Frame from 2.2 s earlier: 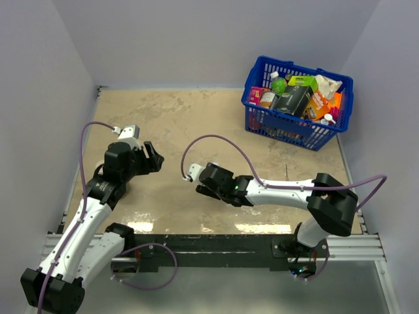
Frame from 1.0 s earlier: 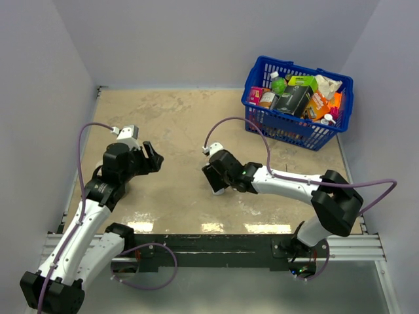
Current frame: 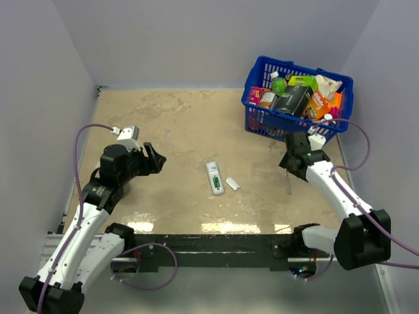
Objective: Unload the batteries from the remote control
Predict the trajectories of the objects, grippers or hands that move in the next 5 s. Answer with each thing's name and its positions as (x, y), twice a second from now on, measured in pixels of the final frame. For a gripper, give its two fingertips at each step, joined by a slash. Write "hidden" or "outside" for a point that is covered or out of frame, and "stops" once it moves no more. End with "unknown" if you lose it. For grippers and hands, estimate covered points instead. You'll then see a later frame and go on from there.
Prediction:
thin clear-handled screwdriver: (287, 180) (287, 180) (288, 179) (285, 178) (260, 176) (217, 173) (204, 169) (200, 172) (203, 180) (206, 168) (206, 167)
robot's left gripper: (150, 158)/(165, 158) (154, 159)/(168, 159) (154, 159)/(168, 159) (154, 159)/(168, 159) (155, 159)/(169, 159) (175, 162)/(185, 162) (193, 163)/(201, 163) (196, 167)/(202, 166) (200, 170)/(200, 170) (199, 157)/(199, 157) (199, 157)/(199, 157)
robot's right gripper: (288, 166)/(303, 174) (286, 170)/(299, 178) (285, 179)/(291, 182) (283, 177)/(286, 179) (270, 173)/(270, 173) (214, 176)/(214, 176) (206, 174)/(206, 174) (201, 175)/(201, 175) (207, 175)/(215, 170) (210, 174)/(220, 163) (207, 168)/(213, 161)

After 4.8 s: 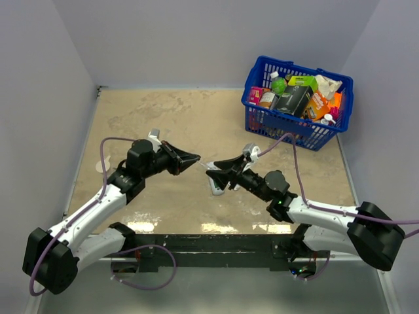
thin clear-handled screwdriver: (206, 166) (207, 168) (207, 167) (207, 167) (208, 164) (214, 154) (227, 158) (223, 167) stops
robot's left gripper: (199, 157)/(199, 157) (199, 157)/(199, 157) (199, 157)/(199, 157) (199, 158)/(199, 158) (199, 159)/(200, 156) (192, 167)/(201, 157) (175, 166)/(188, 160) (174, 171)/(188, 170) (174, 169)/(187, 170) stops
robot's right gripper: (207, 171)/(213, 162) (205, 163)/(210, 158) (206, 165)/(211, 160) (205, 168)/(209, 164) (207, 167)/(208, 165) (220, 157)/(222, 156) (227, 158)/(229, 157) (223, 168)/(225, 168) (223, 174)/(225, 173) stops

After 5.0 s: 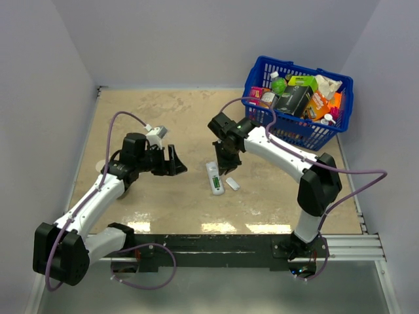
thin clear-handled screwdriver: (224, 170) (227, 171) (228, 172) (227, 173) (225, 171) (227, 168) (229, 164) (229, 164) (228, 162) (220, 155) (213, 153)
robot's left gripper: (173, 167)/(186, 168) (178, 173)/(191, 173) (185, 180)/(197, 178) (194, 174)/(203, 174) (197, 168)/(205, 172) (196, 167)/(204, 171) (187, 166)/(197, 168) (183, 169)/(193, 171) (182, 173)/(192, 175) (183, 168)/(193, 170) (200, 159)/(206, 163)
robot's right gripper: (222, 173)/(224, 173) (221, 173)/(224, 173) (225, 171)/(227, 171) (225, 171)/(227, 172) (219, 171)/(223, 171) (219, 165)/(223, 165) (229, 157)/(237, 157) (227, 154)/(235, 155) (229, 154)/(232, 154) (221, 139)/(223, 139) (210, 143)/(211, 143)

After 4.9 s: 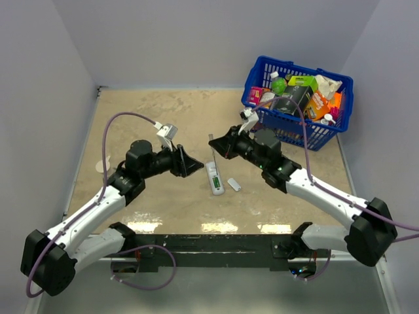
thin clear-handled screwdriver: (213, 152) (209, 156) (207, 159) (206, 165) (206, 170) (206, 171) (207, 171) (215, 168) (220, 168) (221, 169) (222, 171)
robot's left gripper: (196, 160)/(203, 164) (206, 157)/(210, 162) (210, 162)/(210, 162) (209, 169)/(209, 169) (209, 175)/(209, 175) (209, 176)/(209, 176) (209, 177)/(209, 177) (200, 165)/(210, 174) (181, 158)/(196, 161) (180, 164)/(195, 168) (181, 165)/(196, 169)
robot's right gripper: (211, 141)/(212, 141) (206, 144)/(208, 144) (206, 146)/(207, 146) (213, 141)/(223, 137) (209, 159)/(215, 154) (208, 158)/(212, 153) (207, 158)/(207, 157) (220, 154)/(220, 154) (219, 161)/(221, 160) (220, 162)/(221, 161) (219, 165)/(221, 164)

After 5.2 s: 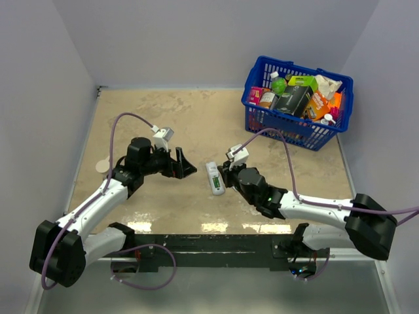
thin clear-handled screwdriver: (222, 172) (224, 174) (226, 176) (229, 176) (231, 177) (232, 175) (233, 177) (230, 175) (226, 171) (222, 169) (220, 168)
robot's left gripper: (181, 165)/(196, 169) (181, 166)/(195, 170) (184, 174)/(196, 175) (197, 181)/(206, 180) (203, 180)/(209, 179) (207, 179)/(211, 179) (208, 180)/(211, 179) (207, 180)/(210, 180) (206, 181)/(209, 181) (205, 183)/(208, 183) (203, 183)/(206, 183)
robot's right gripper: (219, 166)/(221, 165) (217, 170)/(219, 169) (222, 173)/(224, 172) (226, 175)/(228, 175) (230, 176)/(231, 175) (231, 174)/(232, 173) (233, 175)/(235, 175) (231, 172)/(233, 172) (225, 167)/(227, 167) (221, 165)/(223, 164) (220, 164)/(221, 163)

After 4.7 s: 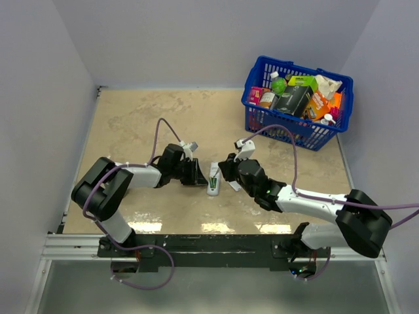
green battery: (211, 182) (210, 182) (202, 177) (198, 177) hidden hidden hidden hidden hidden hidden hidden
robot's left gripper: (204, 183)/(207, 183) (203, 183)/(206, 183) (202, 184)/(205, 184) (197, 185)/(201, 185) (198, 181)/(203, 181) (202, 179)/(207, 179) (204, 181)/(210, 182) (211, 183)/(216, 183) stops
robot's right gripper: (220, 163)/(222, 163) (220, 165)/(221, 164) (219, 166)/(221, 166) (221, 166)/(222, 166) (225, 162)/(226, 162) (226, 164)/(227, 163) (226, 165)/(227, 164) (230, 163)/(232, 162) (227, 162)/(228, 162) (228, 167)/(229, 167) (226, 167)/(228, 166)

